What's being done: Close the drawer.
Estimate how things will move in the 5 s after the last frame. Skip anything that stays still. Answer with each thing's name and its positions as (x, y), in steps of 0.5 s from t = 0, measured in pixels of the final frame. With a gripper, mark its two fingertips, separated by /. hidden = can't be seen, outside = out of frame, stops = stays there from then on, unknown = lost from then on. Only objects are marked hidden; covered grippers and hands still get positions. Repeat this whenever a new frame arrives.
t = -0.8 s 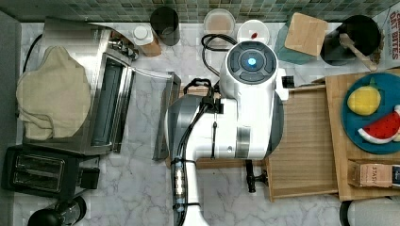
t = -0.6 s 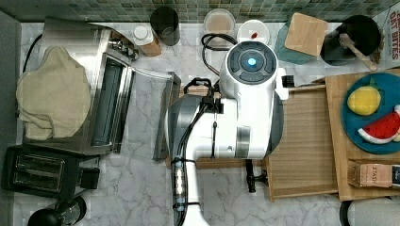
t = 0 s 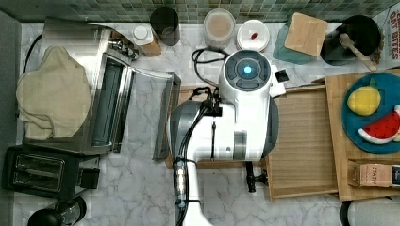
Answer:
wooden drawer: (300, 142) (300, 142) (300, 142) (300, 142) (300, 142) (305, 142) (319, 141) (348, 139) (367, 137) stops
gripper: (239, 110)/(234, 107) (235, 119)/(229, 119) (232, 124)/(227, 124) (232, 133)/(226, 133) (232, 138)/(227, 138) (242, 132)/(238, 133) (259, 131)/(254, 131) (300, 126)/(295, 127) (313, 125)/(308, 125) stops

